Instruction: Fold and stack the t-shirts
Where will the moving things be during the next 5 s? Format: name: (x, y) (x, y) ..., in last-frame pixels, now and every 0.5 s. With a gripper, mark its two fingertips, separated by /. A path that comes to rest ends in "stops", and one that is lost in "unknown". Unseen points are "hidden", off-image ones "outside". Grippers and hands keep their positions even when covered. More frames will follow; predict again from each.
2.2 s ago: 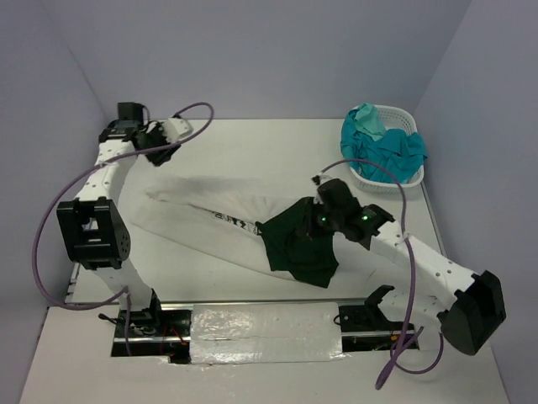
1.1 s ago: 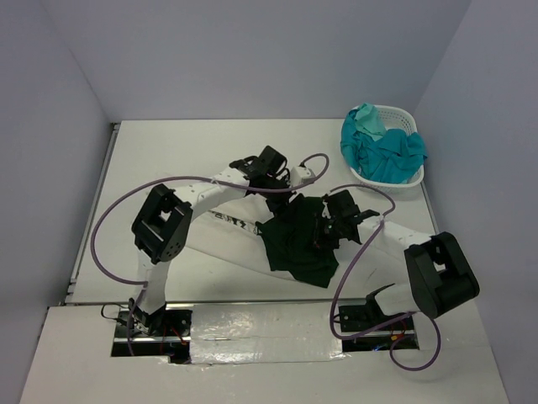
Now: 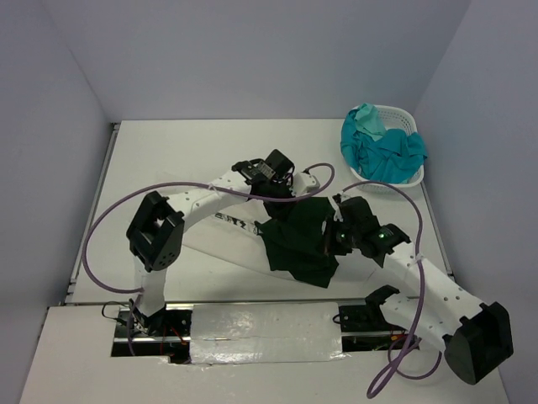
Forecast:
white and dark green t-shirt: (245, 231) (245, 233) (244, 232) (242, 231) (242, 231) (242, 231) (242, 231) (241, 231) (239, 229) (228, 217) (217, 199)
robot's left gripper: (286, 220)/(286, 220) (269, 230)/(269, 230) (266, 229)/(266, 229) (269, 215)/(269, 215) (259, 201)/(272, 214) (166, 164)/(187, 170) (143, 183)/(161, 186) (158, 195)/(158, 195) (150, 208)/(150, 208) (142, 223)/(142, 223) (136, 237)/(139, 238)
robot's right gripper: (317, 249)/(317, 249) (304, 270)/(304, 270) (310, 251)/(310, 251) (314, 233)/(314, 233) (307, 219)/(325, 221) (315, 228)/(337, 236) (314, 265)/(333, 278) (308, 265)/(325, 279) (315, 275)/(317, 276) (314, 243)/(314, 243) (292, 163)/(304, 166)

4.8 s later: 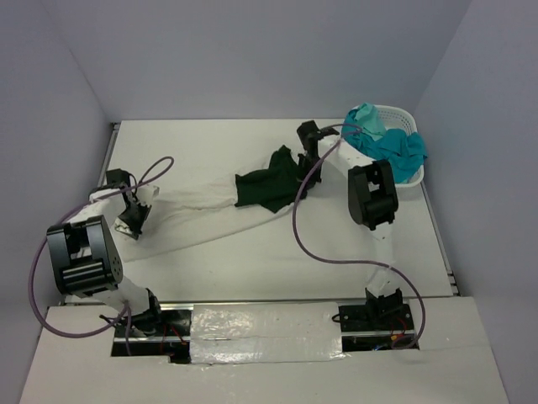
white and dark green t-shirt: (217, 203) (217, 190) (217, 190) (222, 181) (223, 180) (223, 180) (224, 181) (236, 192) (257, 214) stops
robot's left gripper: (137, 237)/(137, 237) (134, 225)/(141, 228) (123, 198)/(132, 200) (134, 201)/(143, 203) (130, 209)/(140, 210) (119, 208)/(131, 209) (118, 200)/(130, 202) (157, 185)/(164, 190) (216, 251)/(208, 264) (223, 283)/(209, 293) (224, 287)/(219, 290)
robot's right gripper: (301, 192)/(303, 192) (292, 153)/(314, 159) (283, 166)/(295, 178) (281, 131)/(286, 142) (284, 165)/(299, 183) (201, 244)/(216, 253) (193, 244)/(194, 245) (232, 261)/(232, 261) (266, 287)/(272, 290) (280, 282)/(285, 282) (249, 235)/(257, 236)

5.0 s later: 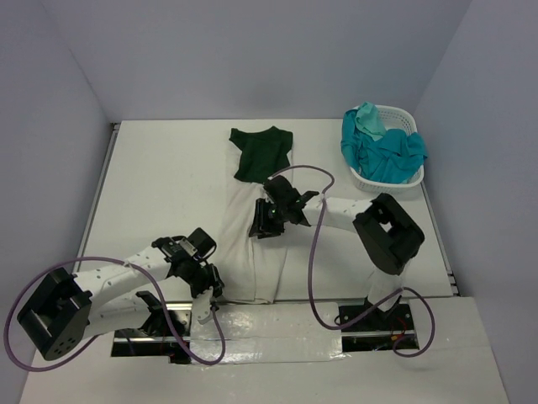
white and dark green t-shirt: (257, 214) (257, 214) (257, 214) (257, 214) (257, 214) (258, 205) (259, 186) (260, 178) stops
robot's left gripper: (224, 287)/(219, 290) (222, 288)/(222, 288) (222, 289)/(222, 289) (222, 290)/(222, 290) (221, 290)/(221, 290) (231, 262)/(231, 262) (233, 190)/(233, 190) (235, 176)/(235, 176) (232, 156)/(237, 161) (219, 158)/(224, 163) (225, 215)/(235, 224)
robot's right gripper: (249, 235)/(257, 236) (250, 238)/(250, 238) (257, 240)/(261, 241) (266, 274)/(281, 275) (272, 297)/(272, 297) (283, 255)/(283, 255) (284, 194)/(284, 194) (287, 184)/(287, 184) (297, 149)/(306, 152) (288, 198)/(299, 201) (289, 217)/(299, 221)

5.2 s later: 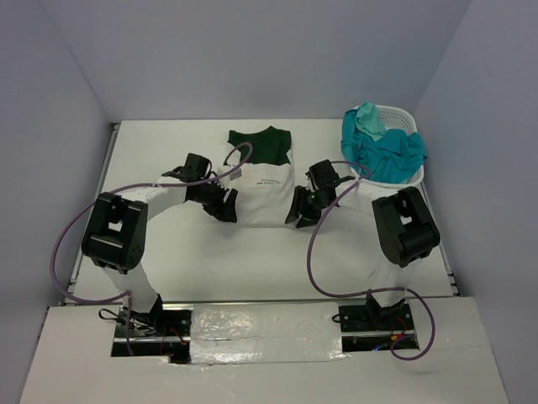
white and dark green t-shirt: (261, 178) (260, 185) (266, 201) (273, 215) (273, 215) (273, 217) (269, 229) (267, 230) (266, 222) stops
robot's left gripper: (228, 213)/(237, 221) (229, 226)/(229, 226) (215, 229)/(223, 242) (234, 248)/(224, 271) (237, 247)/(233, 256) (235, 255)/(235, 255) (238, 265)/(238, 265) (227, 218)/(227, 218) (225, 198)/(225, 198) (219, 182)/(227, 188) (248, 182)/(252, 184)
robot's right gripper: (286, 222)/(296, 225) (289, 227)/(289, 227) (295, 262)/(295, 262) (295, 270)/(307, 275) (296, 270)/(299, 271) (299, 266)/(299, 266) (307, 269)/(307, 269) (297, 216)/(297, 216) (290, 188)/(290, 188) (289, 178)/(298, 182) (286, 184)/(286, 184)

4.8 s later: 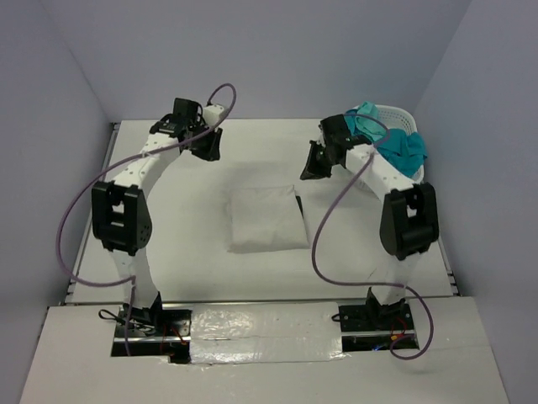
white and dark green t-shirt: (266, 219) (266, 219) (266, 219) (266, 219) (266, 219) (266, 219) (264, 218) (256, 215) (236, 203) (183, 168) (156, 152)
robot's left gripper: (217, 156)/(222, 158) (240, 202)/(244, 204) (227, 183)/(232, 185) (246, 199)/(252, 204) (231, 243)/(236, 247) (218, 198)/(233, 204) (223, 229)/(242, 228) (236, 232)/(236, 232) (212, 204)/(212, 204) (150, 170)/(150, 170) (120, 158)/(120, 158)
robot's right gripper: (301, 178)/(301, 178) (284, 201)/(284, 201) (294, 188)/(294, 188) (290, 203)/(290, 203) (295, 235)/(295, 235) (300, 218)/(308, 221) (301, 230)/(310, 233) (302, 229)/(311, 233) (308, 220)/(317, 223) (312, 213)/(322, 215) (315, 212)/(325, 214)

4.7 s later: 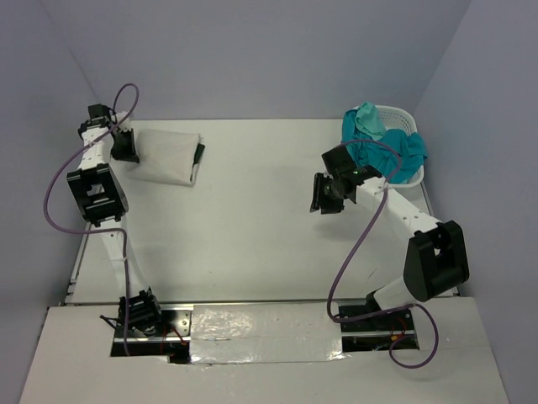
white and dark green t-shirt: (165, 157) (152, 149) (144, 144) stops
light turquoise t-shirt: (370, 125) (370, 125) (370, 125) (370, 125) (370, 125) (370, 125) (373, 123) (381, 120) (413, 120) (416, 120) (328, 174)
robot's left gripper: (137, 161)/(137, 161) (115, 148)/(115, 148) (112, 156)/(127, 153) (83, 118)/(111, 116) (98, 138)/(130, 147) (138, 144)/(163, 153) (143, 141)/(167, 152) (143, 145)/(167, 158) (151, 144)/(175, 156) (151, 141)/(175, 151) (123, 132)/(151, 137)
robot's right gripper: (312, 210)/(322, 212) (316, 214)/(327, 215) (318, 216)/(329, 217) (313, 187)/(336, 190) (357, 118)/(378, 129) (364, 114)/(382, 123) (364, 116)/(364, 116) (385, 91)/(385, 91) (456, 48)/(456, 48) outside (277, 39)/(277, 39)

